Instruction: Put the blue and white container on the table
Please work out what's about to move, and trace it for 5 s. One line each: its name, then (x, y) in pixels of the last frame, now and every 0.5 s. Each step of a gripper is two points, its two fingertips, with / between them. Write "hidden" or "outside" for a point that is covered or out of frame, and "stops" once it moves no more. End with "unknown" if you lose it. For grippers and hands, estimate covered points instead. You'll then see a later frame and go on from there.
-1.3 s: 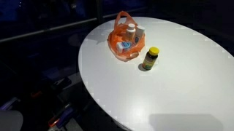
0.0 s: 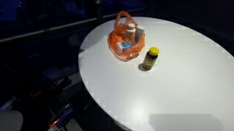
blue and white container: (125, 47) (125, 47) (125, 47) (125, 47) (125, 47) (125, 47) (125, 47) (124, 45) (129, 38) (134, 39) (133, 54)
black robot gripper: outside (105, 5)/(114, 9) (114, 21)/(125, 26) (120, 29)/(128, 35) (120, 32)/(128, 38) (121, 37)/(128, 44) (120, 41)/(128, 48) (122, 43)/(126, 48) (127, 36)/(131, 42) (132, 37)/(135, 44) (131, 52)/(134, 61)

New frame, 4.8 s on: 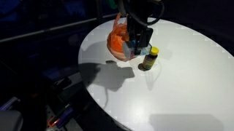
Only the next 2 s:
blue and white container: (137, 49) (128, 63) (130, 70) (132, 77) (135, 84)
black robot gripper: (134, 46)/(137, 55) (126, 60)/(128, 69) (119, 51)/(125, 62) (113, 41)/(123, 53) (107, 31)/(121, 44)

